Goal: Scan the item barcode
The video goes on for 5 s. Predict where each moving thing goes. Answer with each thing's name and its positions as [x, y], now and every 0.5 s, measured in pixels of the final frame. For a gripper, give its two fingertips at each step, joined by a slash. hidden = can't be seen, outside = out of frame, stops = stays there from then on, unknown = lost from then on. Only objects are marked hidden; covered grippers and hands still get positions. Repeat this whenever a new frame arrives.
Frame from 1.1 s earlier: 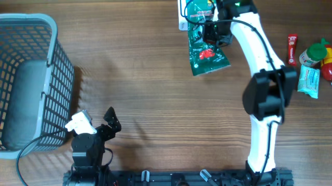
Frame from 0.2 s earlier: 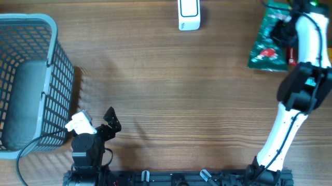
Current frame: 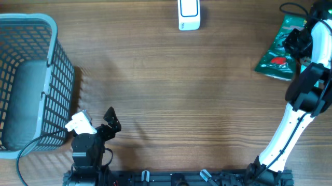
robot's left gripper: [90, 118]/[112, 108] [90, 118]/[112, 108] [90, 118]/[112, 108] [90, 118]/[112, 108] [90, 118]/[112, 108] [90, 118]/[112, 108] [90, 118]/[112, 108] [88, 98]/[114, 97] [90, 98]/[117, 99] stops
robot's right gripper: [285, 49]/[295, 55] [315, 5]/outside outside [297, 113]/outside [266, 88]/[291, 90] [258, 91]/[279, 98] [258, 91]/[279, 98] [258, 91]/[279, 98] [258, 91]/[279, 98] [258, 91]/[279, 98] [254, 93]/[282, 97]

